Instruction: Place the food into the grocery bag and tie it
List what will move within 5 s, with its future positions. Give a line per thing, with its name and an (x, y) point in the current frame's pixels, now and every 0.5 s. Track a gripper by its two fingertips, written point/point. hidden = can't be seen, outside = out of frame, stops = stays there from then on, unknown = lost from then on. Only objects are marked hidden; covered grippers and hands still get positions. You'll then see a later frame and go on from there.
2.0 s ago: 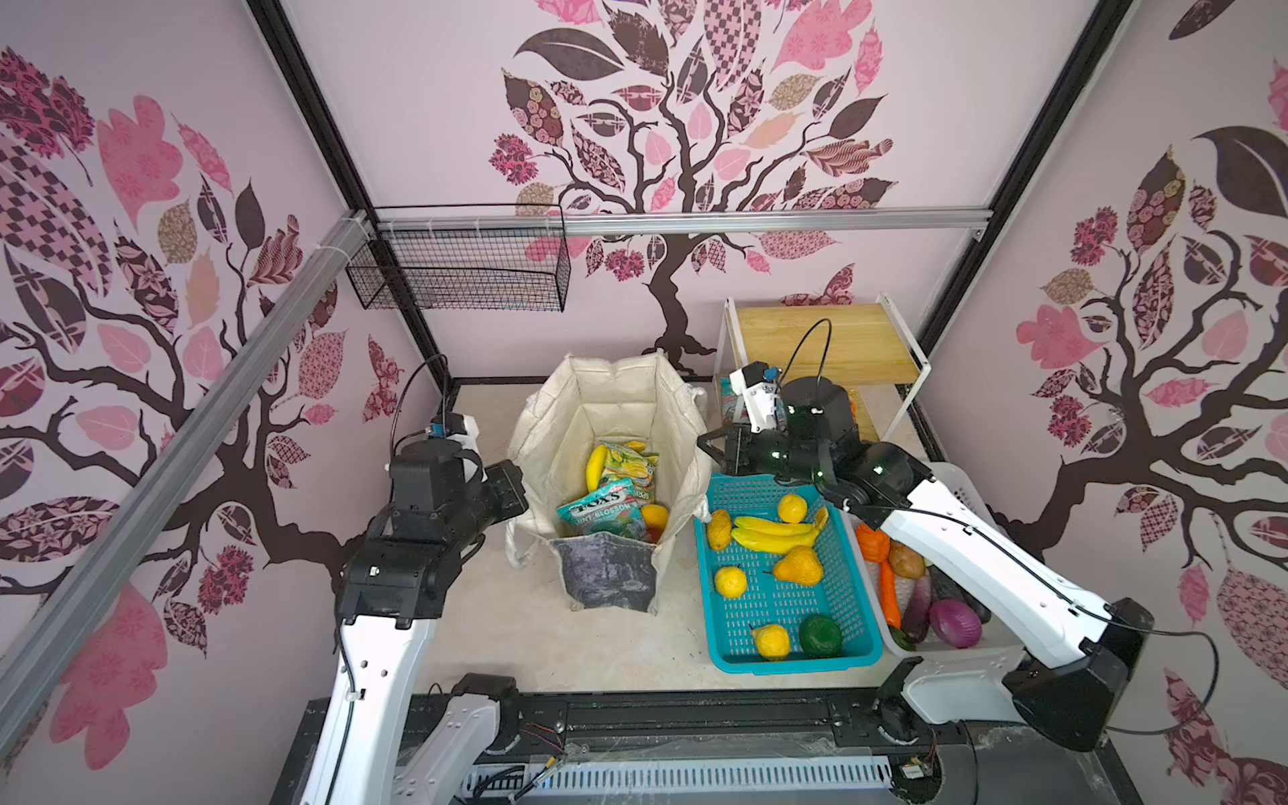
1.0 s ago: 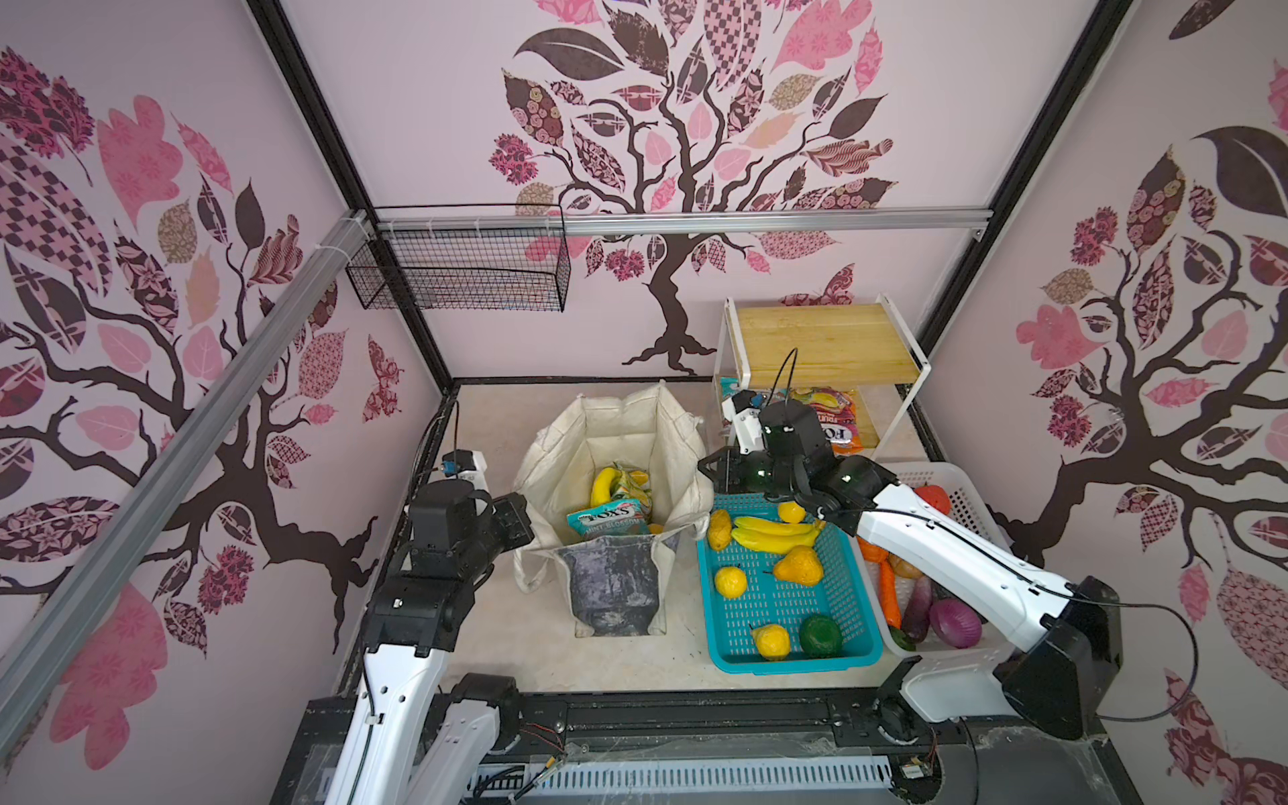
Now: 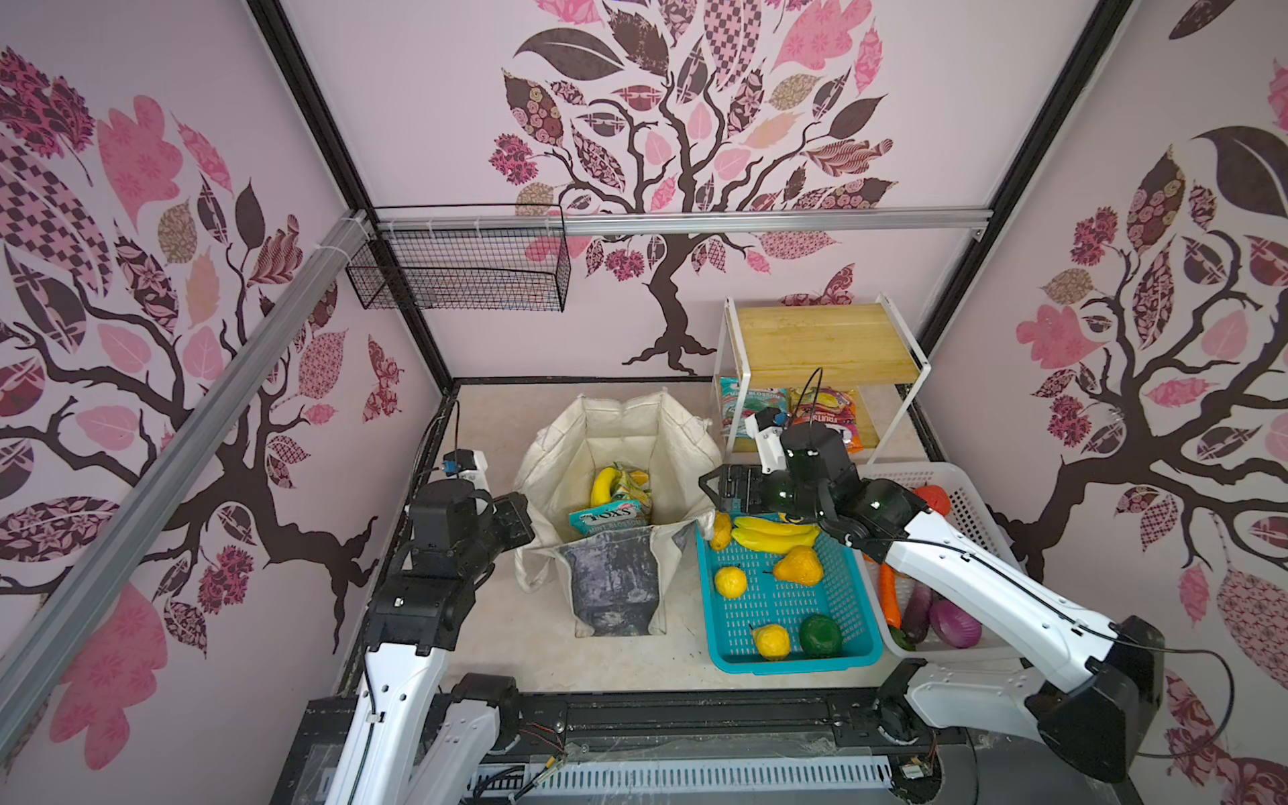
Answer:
robot's right gripper: (700, 481)/(742, 480) (743, 505)/(788, 499) (798, 501)/(851, 502) (834, 501)/(894, 513) (886, 477)/(933, 514) (893, 501)/(928, 549) (874, 512)/(915, 550) (854, 516)/(890, 545) (854, 513)/(883, 540) stops

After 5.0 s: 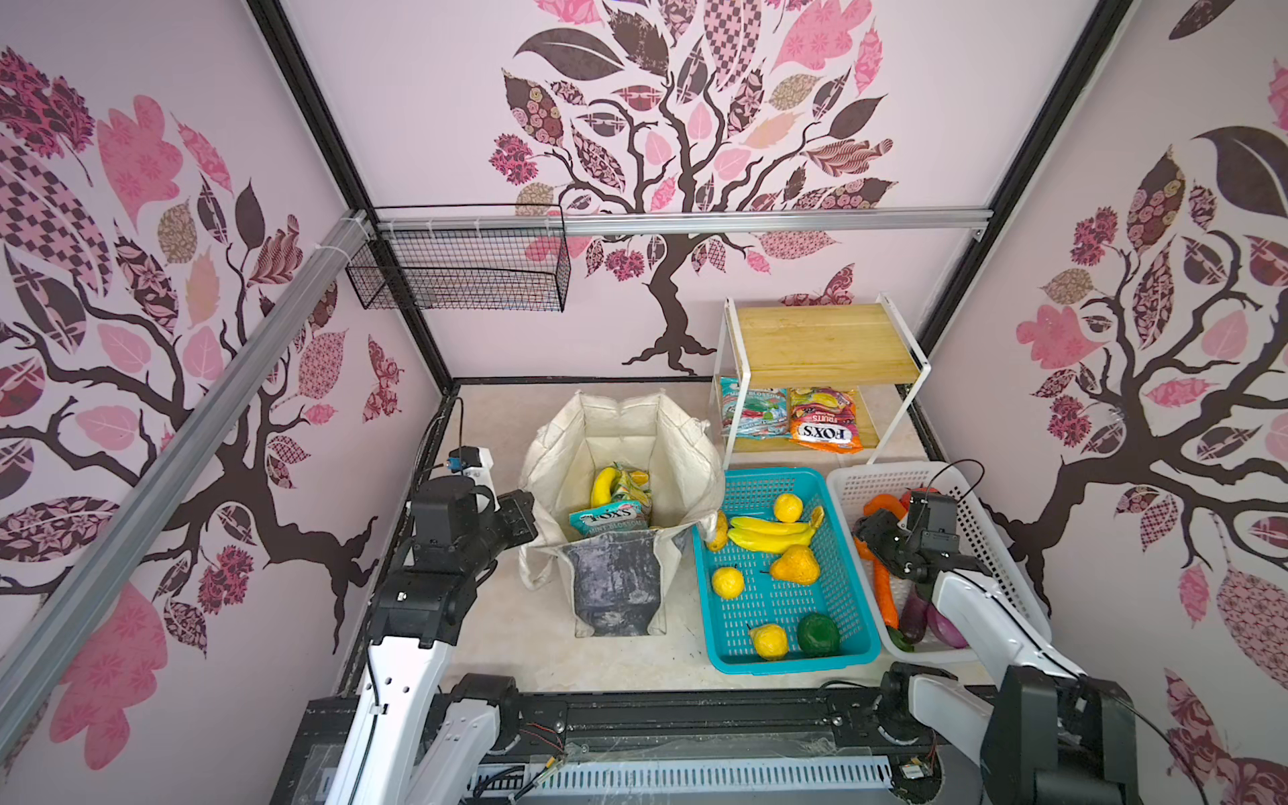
small orange bell pepper: (869, 539) (871, 535) (879, 521) (867, 502) (809, 491) (721, 483) (654, 489) hidden hidden (656, 509) (659, 508)
robot's right gripper: (858, 522)/(878, 543) (864, 517)/(885, 537) (867, 512)/(890, 532) (869, 488)/(891, 508) (812, 472)/(832, 484) (692, 480)/(715, 482) (624, 473)/(651, 472) (612, 502)/(641, 499) (611, 512)/(645, 508) (612, 511)/(658, 504) (645, 479)/(692, 472)

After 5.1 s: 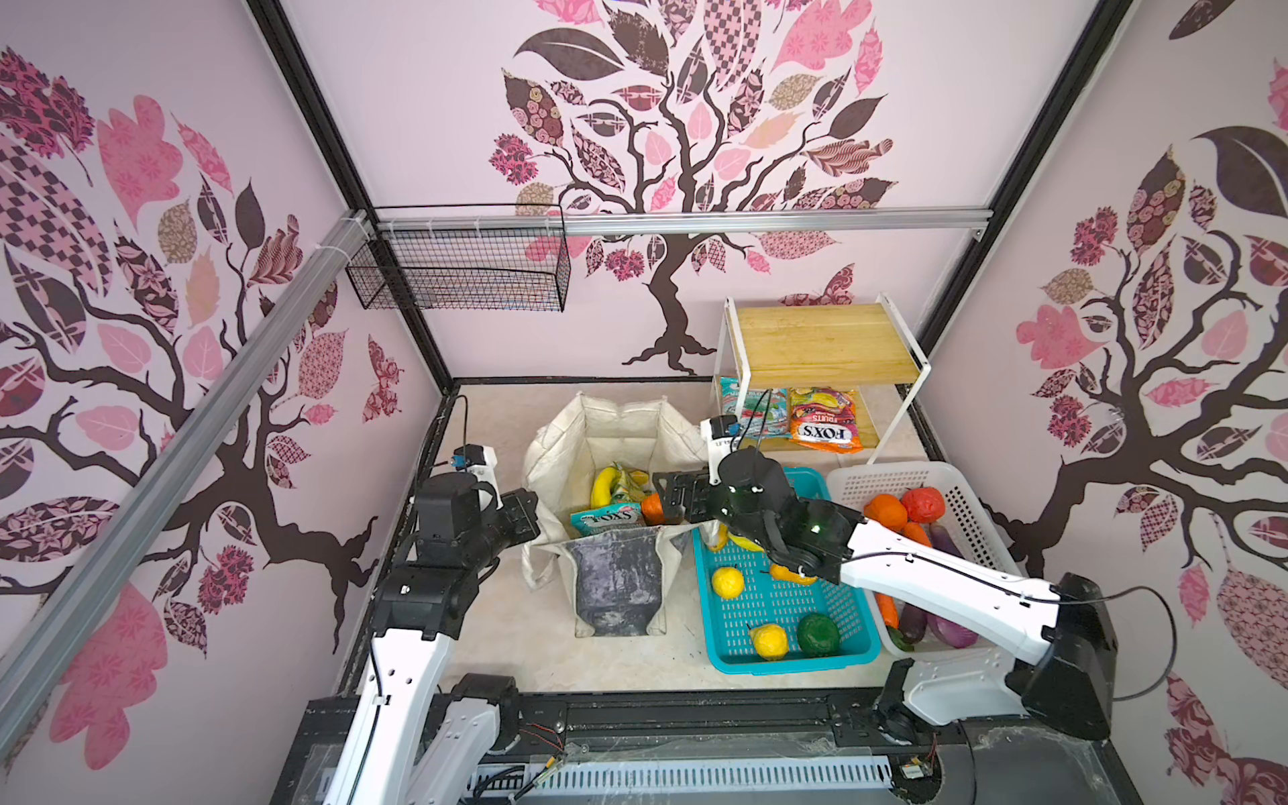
robot's right gripper: (654, 476)/(702, 470) (721, 455)/(775, 456) (839, 455)/(890, 481) (864, 490)/(910, 525) (883, 496)/(913, 530) (885, 496)/(906, 525) (880, 501)/(895, 523) (868, 498)/(889, 527) (871, 498)/(903, 529) (857, 501)/(897, 527) (855, 505)/(891, 529)

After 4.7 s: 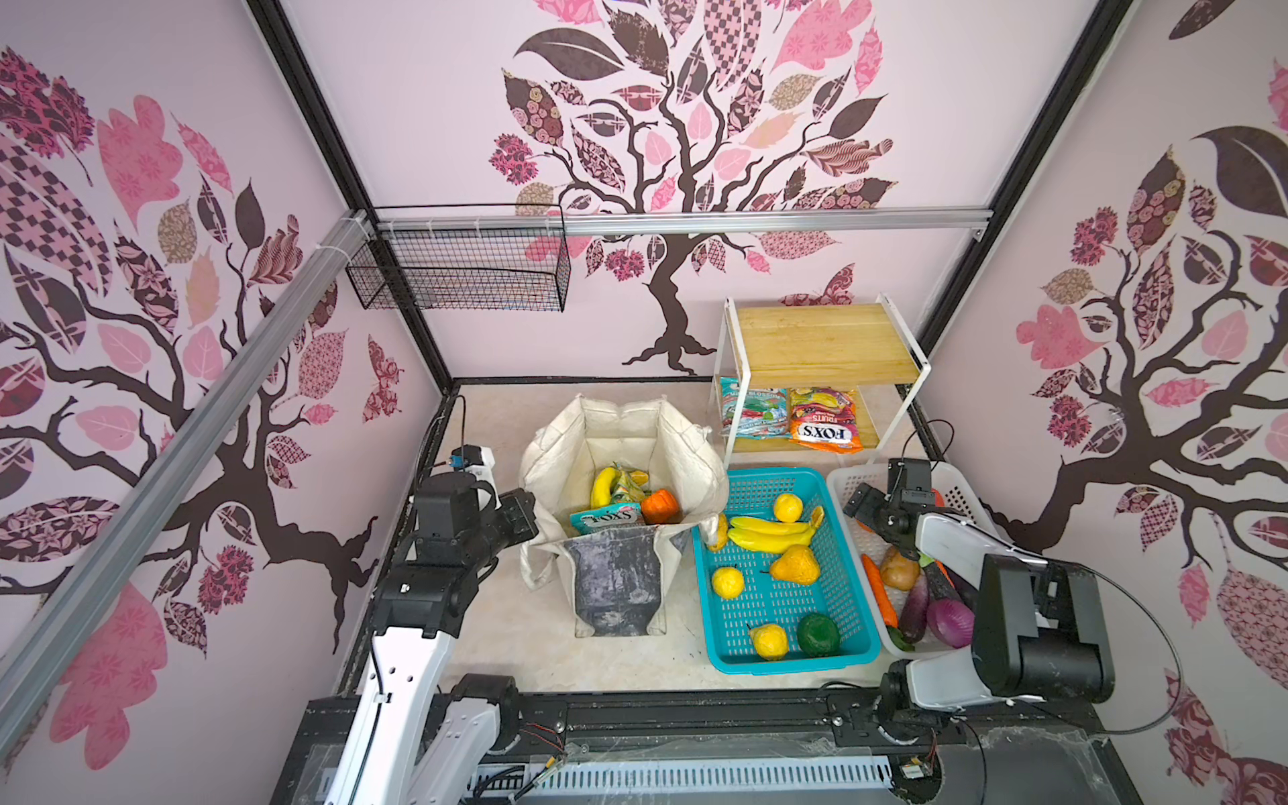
round orange fruit: (873, 515) hidden hidden (877, 500) (871, 485) (803, 478) (735, 471) (659, 472) (627, 487) (627, 496) (635, 488)
robot's right gripper: (854, 503)/(894, 529) (856, 506)/(890, 529) (860, 501)/(892, 523) (860, 496)/(891, 519) (852, 477)/(879, 499) (820, 470)/(840, 481) (718, 478)/(742, 471) (626, 483)/(661, 469) (605, 502)/(645, 483) (600, 504)/(647, 483) (614, 502)/(662, 481)

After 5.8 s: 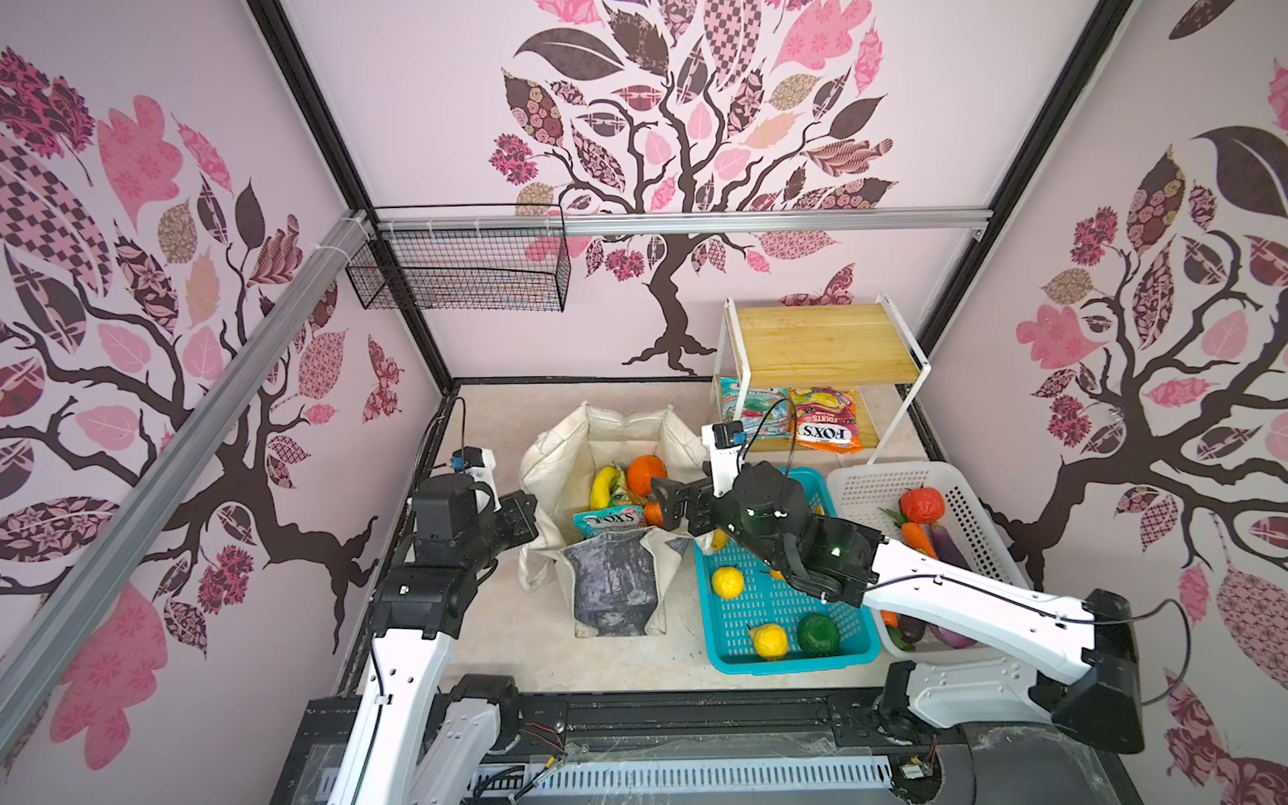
robot's right gripper: (652, 481)/(701, 466) (759, 455)/(812, 453) (847, 467)/(900, 488) (866, 487)/(912, 517) (913, 482)/(951, 519) (913, 480)/(950, 517) (896, 481)/(926, 513) (906, 478)/(938, 512) (903, 489)/(937, 524) (891, 498)/(920, 530) (892, 500)/(922, 532)

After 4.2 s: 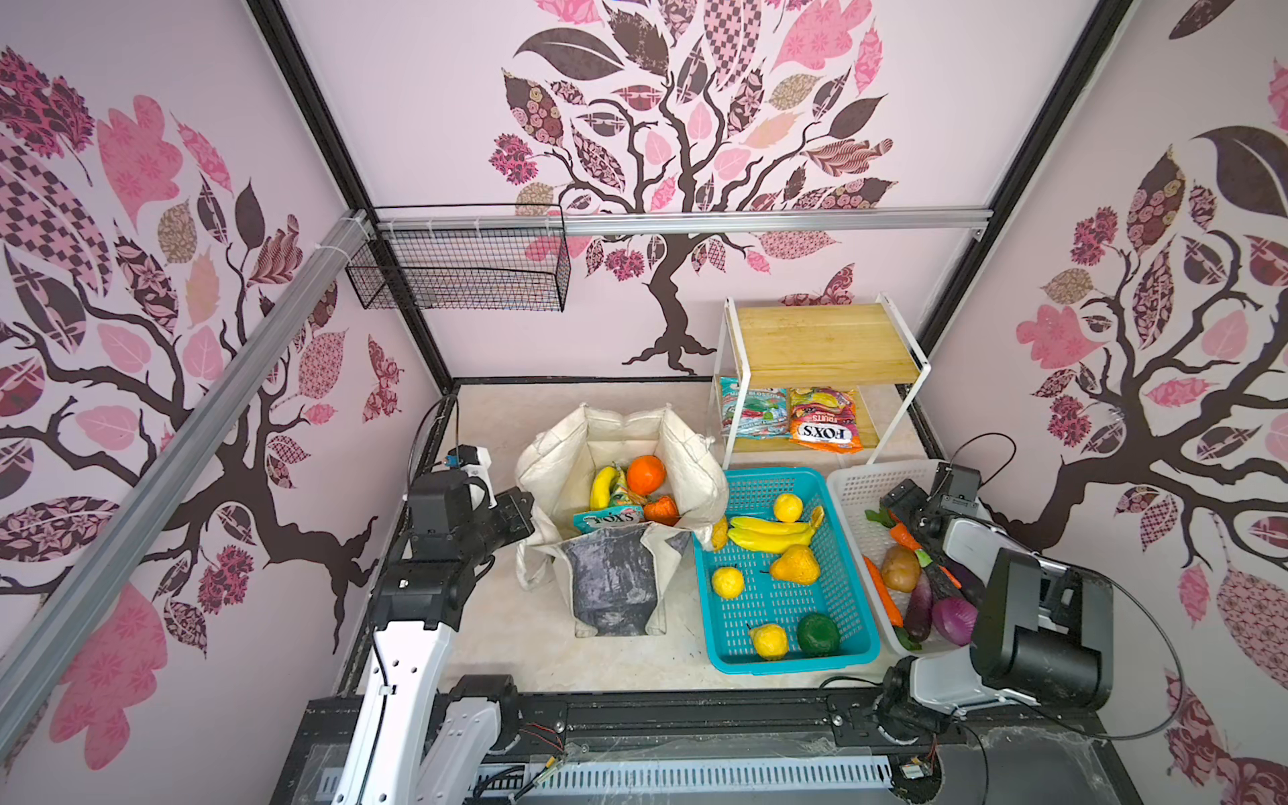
red tomato: (912, 509) hidden hidden (914, 499) (893, 494) (837, 484) (742, 470) (646, 457) (632, 483) stops
robot's right gripper: (893, 496)/(927, 532) (892, 498)/(922, 531) (895, 502)/(921, 531) (900, 495)/(926, 522) (868, 488)/(897, 510) (812, 492)/(842, 504) (713, 493)/(745, 491) (626, 476)/(661, 469) (609, 508)/(647, 497) (611, 513)/(657, 499) (655, 495)/(699, 483)

